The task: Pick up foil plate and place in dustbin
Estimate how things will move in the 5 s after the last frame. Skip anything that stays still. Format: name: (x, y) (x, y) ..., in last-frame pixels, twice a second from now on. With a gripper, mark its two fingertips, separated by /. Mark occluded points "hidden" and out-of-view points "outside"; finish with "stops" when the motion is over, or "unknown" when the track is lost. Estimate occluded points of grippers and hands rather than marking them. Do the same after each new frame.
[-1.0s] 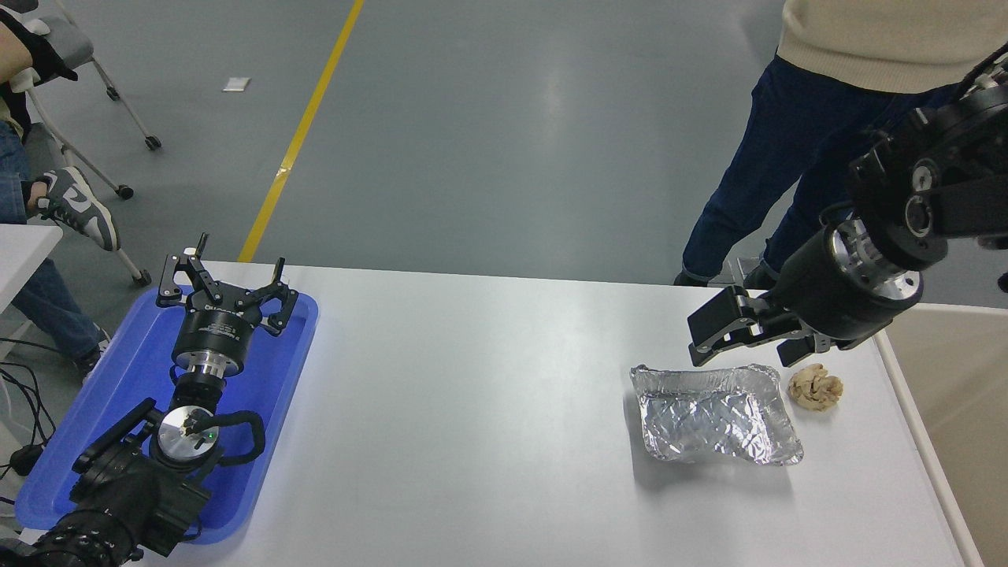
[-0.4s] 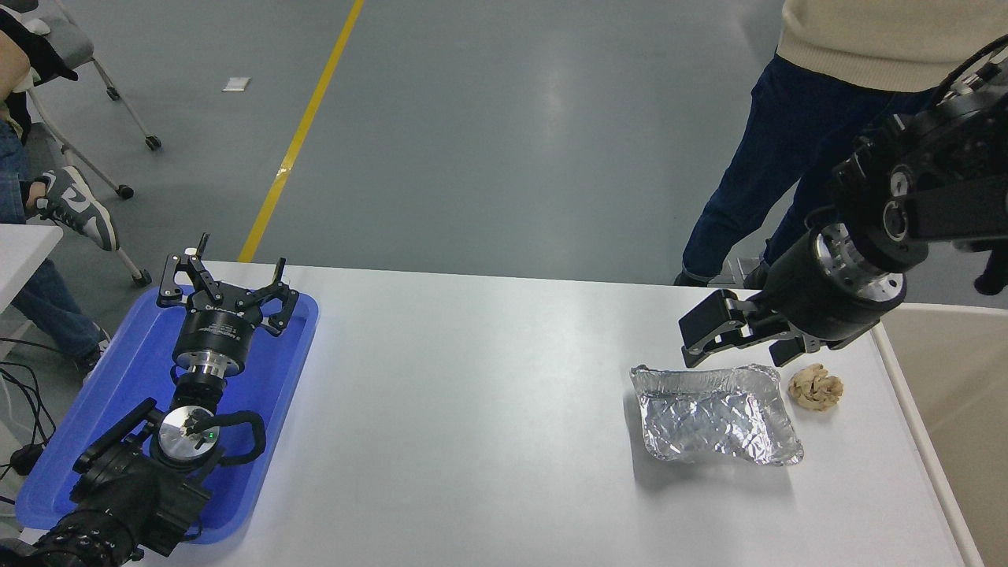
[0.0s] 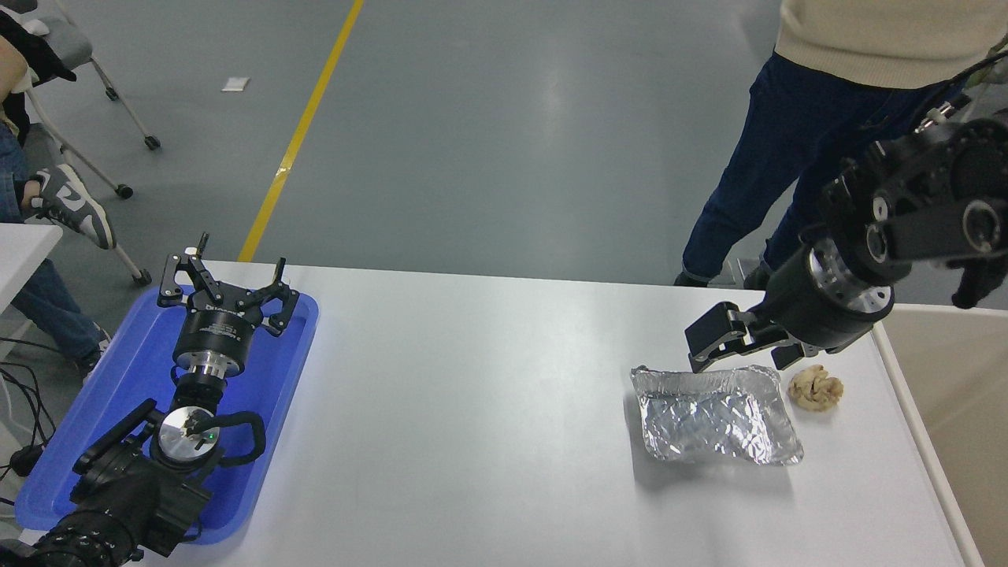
foil tray: (715, 416) (715, 416) (715, 416) (715, 416) (715, 416) (712, 414) (700, 396) (708, 337) (742, 259) (774, 228) (884, 216)
robot's right gripper: (703, 365)/(780, 361) (723, 372)/(791, 367) (746, 389)/(808, 385) (755, 419)/(814, 414) (765, 427)/(812, 425) (776, 420)/(776, 420) (762, 402)/(762, 402) (782, 338)/(782, 338) (832, 257)/(832, 257) (853, 225)/(853, 225) (954, 198)/(954, 198)

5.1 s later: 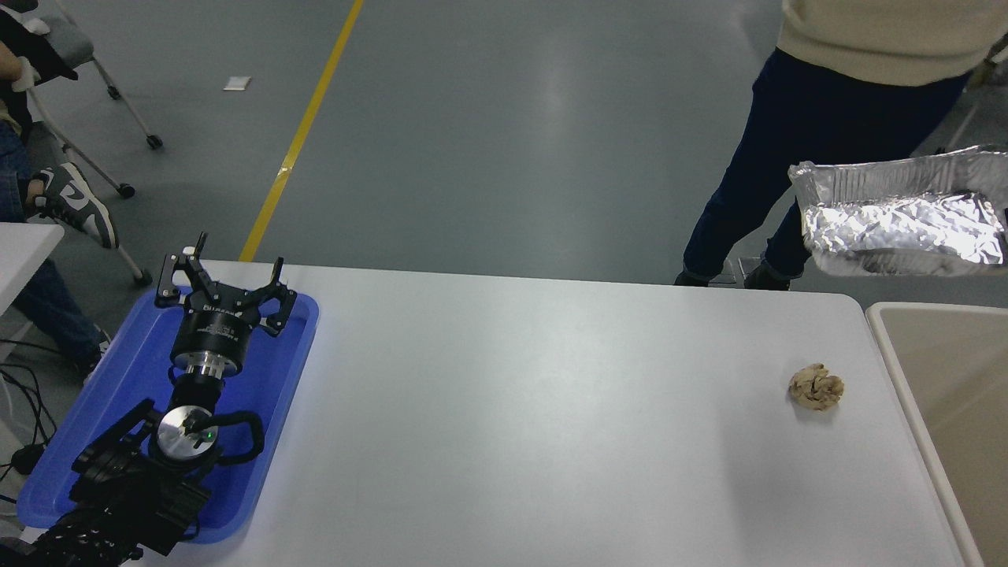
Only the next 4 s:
foil tray: (910, 213) (995, 320) (1003, 369) (1000, 408) hidden hidden hidden hidden hidden
robot's right gripper: (995, 207)/(995, 207) outside outside outside outside (979, 347)/outside (813, 270)/(873, 287) (708, 286)/(768, 286) (648, 333)/(715, 324)

